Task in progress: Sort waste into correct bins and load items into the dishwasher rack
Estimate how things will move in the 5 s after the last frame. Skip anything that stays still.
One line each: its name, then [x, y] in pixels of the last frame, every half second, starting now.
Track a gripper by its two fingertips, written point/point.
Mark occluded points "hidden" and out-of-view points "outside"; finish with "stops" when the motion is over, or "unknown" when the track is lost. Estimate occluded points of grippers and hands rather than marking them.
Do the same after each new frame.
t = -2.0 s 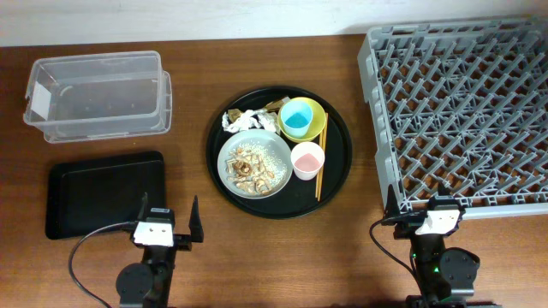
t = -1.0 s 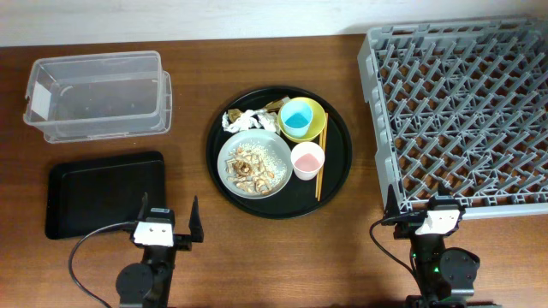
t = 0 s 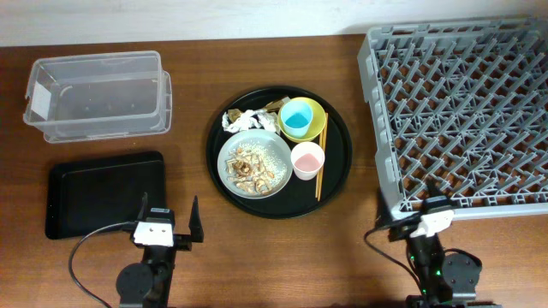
pink cup: [307, 160] [307, 160] [307, 160] [307, 160] [307, 160] [307, 160] [307, 160] [309, 156] [317, 138] [396, 87] [442, 63]
robot's right gripper: [376, 191]/[421, 179] [336, 265]/[356, 214] [370, 206]/[414, 161] [374, 113]/[419, 87] [309, 108]/[352, 105] [264, 160]/[305, 147] [274, 164]/[296, 156] [288, 168]/[296, 165] [300, 162]/[300, 162] [383, 60]/[383, 60] [462, 47]/[462, 47]

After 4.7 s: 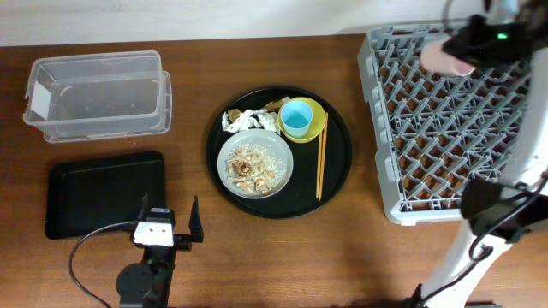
pink cup: [446, 58] [439, 66] [432, 74] [435, 76] [439, 86] [441, 94] [443, 102] [444, 106] stops
robot's right gripper: [446, 46]/[446, 47] [453, 42]/[453, 43] [447, 70]/[447, 70] [448, 73]/[448, 73] [458, 92]/[459, 96] [487, 89]/[492, 95] [381, 77]/[388, 78] [311, 96]/[322, 93] [285, 110]/[296, 106] [273, 121]/[284, 116] [283, 124]/[284, 124]

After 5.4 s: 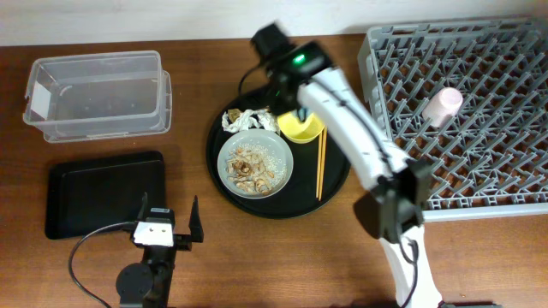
light blue cup: [298, 104] [369, 94] [429, 109] [422, 118] [415, 127] [420, 129] [433, 140] stops
robot's right gripper: [292, 95]/[292, 94] [424, 67]/[424, 68] [441, 103]/[441, 104] [442, 106]/[442, 106] [426, 117]/[426, 117] [440, 121]/[439, 125] [471, 113]/[477, 124] [417, 97]/[428, 102] [349, 121]/[355, 121] [328, 160]/[333, 160] [322, 159]/[327, 160]

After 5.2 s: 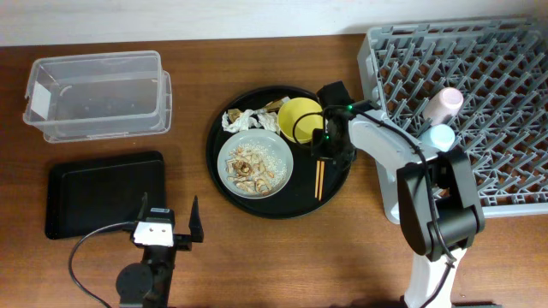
wooden chopstick: [323, 157] [323, 157] [346, 136] [399, 90] [401, 101] [390, 127] [390, 127] hidden [390, 127] stops
robot's right gripper: [322, 158]/[327, 158] [326, 159]/[326, 159] [349, 135]/[350, 135] [407, 86]/[407, 86] [395, 94]/[407, 93] [388, 103]/[401, 104] [355, 123]/[385, 126] [327, 151]/[345, 151] [314, 167]/[329, 169] [318, 159]/[330, 161] [316, 163]/[328, 164]

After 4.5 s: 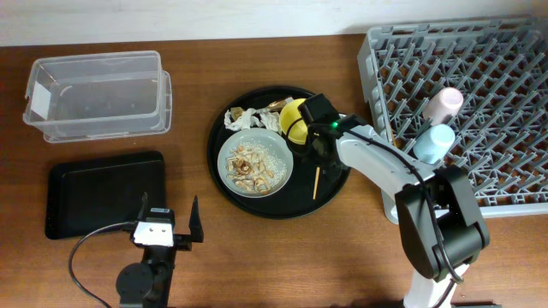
wooden chopstick: [319, 157] [319, 157] [331, 146] [379, 114] [422, 95] [420, 111] [420, 117] stops
robot's right gripper: [318, 159]/[330, 161] [316, 163]/[328, 164] [322, 165]/[323, 166] [398, 98]/[399, 99] [415, 99]/[415, 99] [393, 112]/[418, 112] [396, 108]/[421, 112] [375, 107]/[389, 110] [284, 109]/[319, 104] [273, 121]/[299, 115] [275, 127]/[286, 124]

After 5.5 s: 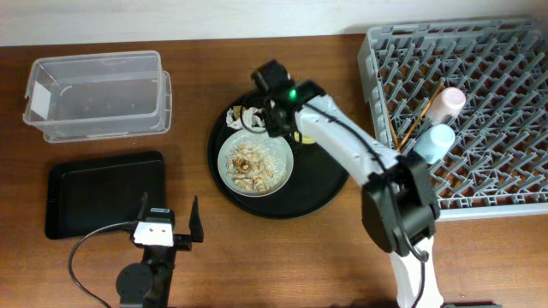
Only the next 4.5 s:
yellow bowl: [305, 120] [418, 87] [481, 88] [478, 96] [466, 103] [464, 107] [463, 111] [462, 117] [465, 117] [466, 113]
robot's right gripper: [287, 120]/[287, 120] [411, 63]/[411, 63] [486, 73]/[486, 73] [469, 76]/[469, 76] [470, 93]/[470, 94] [475, 97]/[475, 97] [480, 94]/[480, 94] [476, 102]/[476, 102] [483, 106]/[483, 106] [486, 100]/[486, 100]

